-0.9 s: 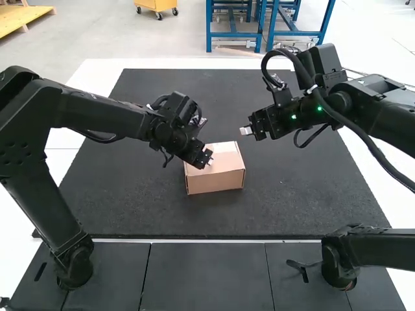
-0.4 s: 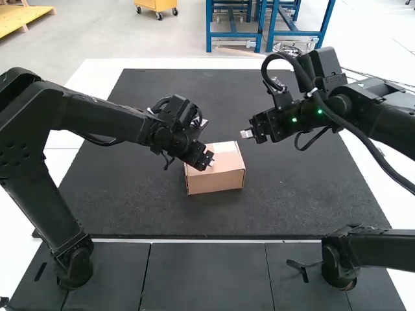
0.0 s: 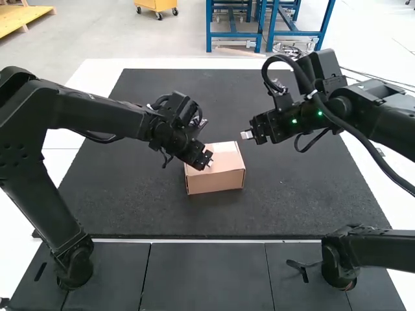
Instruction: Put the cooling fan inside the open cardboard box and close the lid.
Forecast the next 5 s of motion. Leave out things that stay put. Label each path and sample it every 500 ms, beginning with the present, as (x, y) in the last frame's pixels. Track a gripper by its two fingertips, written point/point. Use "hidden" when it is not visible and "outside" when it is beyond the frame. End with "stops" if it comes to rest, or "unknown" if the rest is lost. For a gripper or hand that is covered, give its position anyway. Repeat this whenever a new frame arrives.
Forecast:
left gripper: (211, 164)/(203, 149) (204, 135)/(193, 124) (177, 93)/(156, 89) (140, 73)/(109, 75) (124, 77)/(88, 82) (122, 99)/(86, 103) (113, 109)/(77, 111) (122, 125)/(86, 123) (119, 134)/(84, 133) (122, 143)/(88, 139) (123, 143)/(88, 139)
right gripper: (241, 135)/(254, 125) (250, 119)/(265, 113) (266, 105)/(288, 101) (286, 102)/(316, 103) (293, 120)/(326, 121) (295, 138)/(329, 140) (303, 135)/(336, 139) (307, 138)/(340, 142) (310, 135)/(343, 138) (306, 144)/(338, 146) (306, 144)/(340, 146)

